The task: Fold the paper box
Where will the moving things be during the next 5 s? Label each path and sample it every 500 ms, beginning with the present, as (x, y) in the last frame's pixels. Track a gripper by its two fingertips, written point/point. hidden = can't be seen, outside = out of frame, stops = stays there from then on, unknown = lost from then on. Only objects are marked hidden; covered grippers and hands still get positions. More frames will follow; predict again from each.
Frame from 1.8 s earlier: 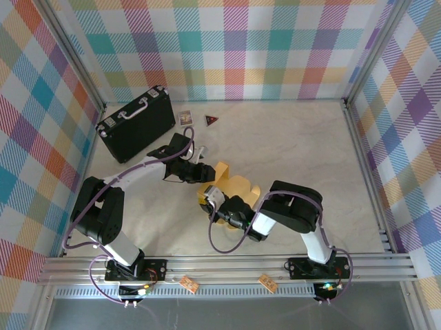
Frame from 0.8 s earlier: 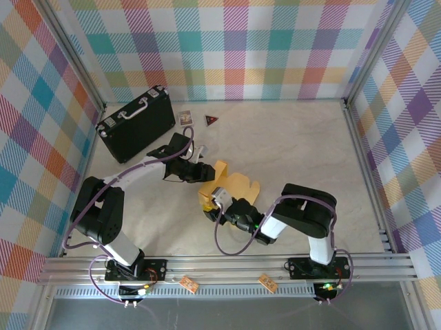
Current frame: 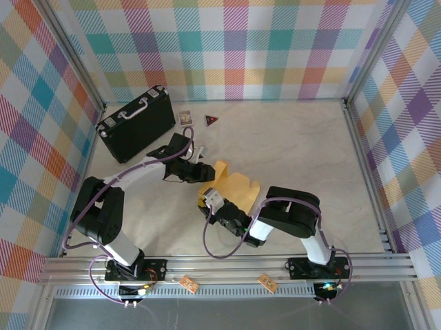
robot's right gripper: (200, 199)/(205, 195) (200, 196)/(201, 195) (200, 198)/(202, 194) (207, 204)/(213, 195) (203, 203)/(208, 197) (202, 197)/(203, 195) (201, 197)/(202, 195) (200, 198)/(200, 197) (200, 202)/(203, 196) (212, 208)/(219, 197) (246, 178)/(258, 173)

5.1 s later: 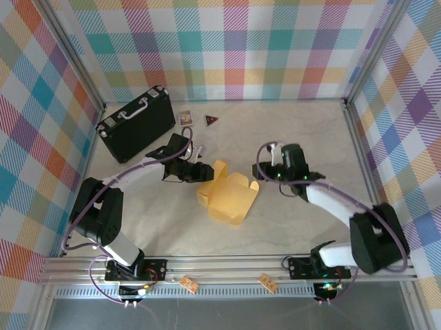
robot's right gripper: (253, 168)/(264, 166) (241, 166)/(249, 167) (234, 174)/(241, 175) (230, 178)/(235, 178) (230, 183)/(234, 184) (230, 188)/(233, 188) (230, 188)/(233, 189) (228, 188)/(231, 189) (228, 188)/(232, 188) (237, 185)/(241, 185) (243, 177)/(249, 178)

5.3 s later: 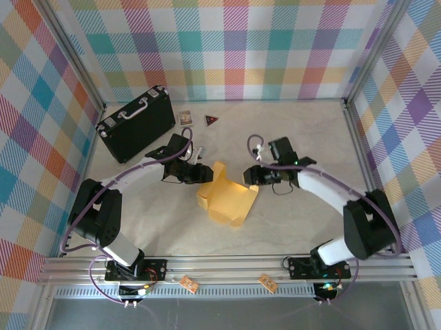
robot's right gripper: (243, 180)/(248, 179) (224, 230)/(228, 227) (214, 234)/(218, 229) (218, 225)/(223, 221) (221, 212)/(226, 207) (213, 235)/(217, 229) (215, 228)/(224, 211) (221, 228)/(229, 210) (225, 217)/(235, 202) (225, 206)/(236, 193) (225, 206)/(237, 195)

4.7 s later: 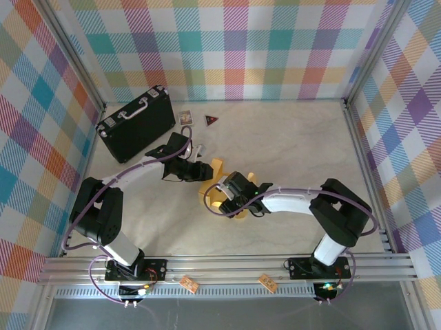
robot's right gripper: (225, 207)/(236, 194) (225, 205)/(237, 195) (227, 205)/(240, 196) (231, 201)/(244, 193) (231, 198)/(244, 191) (231, 194)/(243, 189) (234, 192)/(246, 186) (231, 208)/(236, 204) (224, 206)/(225, 205) (225, 199)/(227, 198) (220, 215)/(221, 214)

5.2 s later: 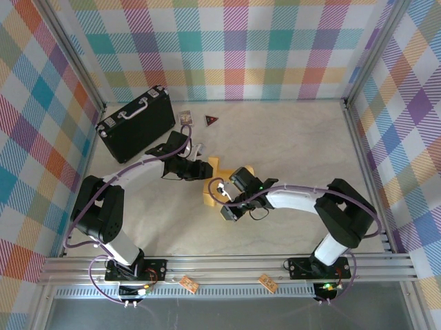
robot's right gripper: (223, 215)/(224, 214) (226, 203)/(227, 202) (225, 199)/(227, 199) (224, 200)/(225, 199) (228, 202)/(230, 201) (231, 207)/(233, 207) (229, 204)/(231, 204) (221, 202)/(223, 202) (221, 201)/(224, 200) (233, 176)/(240, 175) (250, 185)/(260, 185)

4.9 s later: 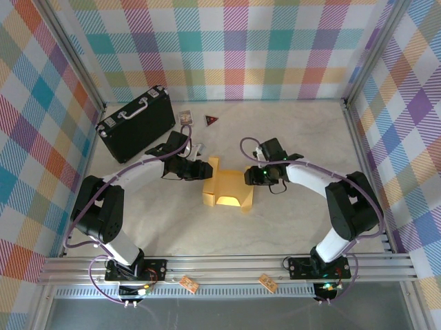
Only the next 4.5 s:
yellow paper box: (227, 186) (227, 186) (226, 185) (224, 182) (220, 181) (217, 181) (218, 182) (222, 183) (227, 184) (231, 186)
robot's left gripper: (206, 177)/(212, 176) (206, 177)/(212, 176) (206, 177)/(212, 176) (206, 177)/(212, 176) (206, 177)/(213, 176) (207, 177)/(214, 177) (213, 179)/(217, 178) (215, 182)/(219, 179) (201, 189)/(206, 185) (189, 189)/(196, 185)
robot's right gripper: (247, 180)/(257, 180) (248, 189)/(256, 190) (244, 190)/(248, 191) (240, 185)/(242, 185) (232, 177)/(236, 178) (222, 173)/(226, 175) (217, 172)/(221, 174) (219, 172)/(223, 174) (216, 178)/(220, 179) (219, 183)/(224, 183)

